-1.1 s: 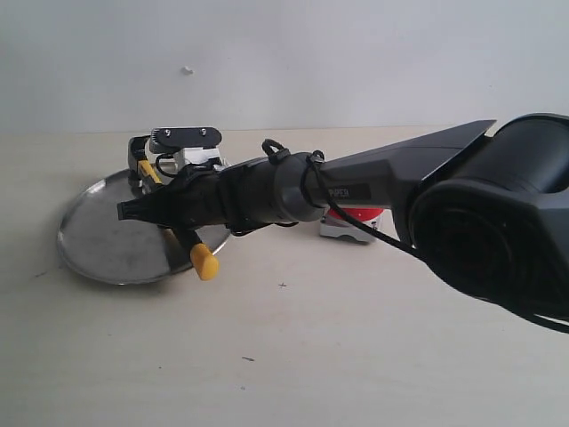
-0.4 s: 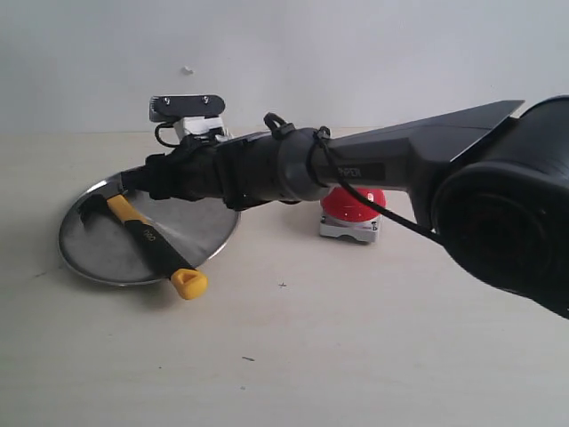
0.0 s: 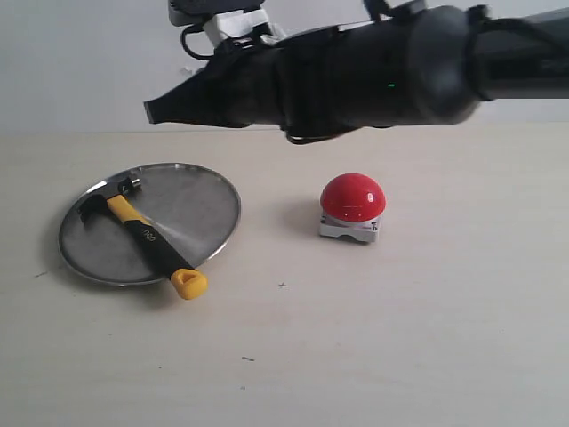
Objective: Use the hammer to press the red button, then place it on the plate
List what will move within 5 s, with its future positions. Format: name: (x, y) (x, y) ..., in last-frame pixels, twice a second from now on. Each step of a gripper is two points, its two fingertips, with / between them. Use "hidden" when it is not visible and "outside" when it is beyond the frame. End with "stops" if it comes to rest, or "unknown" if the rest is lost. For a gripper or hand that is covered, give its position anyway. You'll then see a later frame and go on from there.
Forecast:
robot's right gripper: (201, 100)/(206, 99) (318, 124)/(319, 124) (320, 119)/(320, 118) outside outside outside outside outside outside outside outside

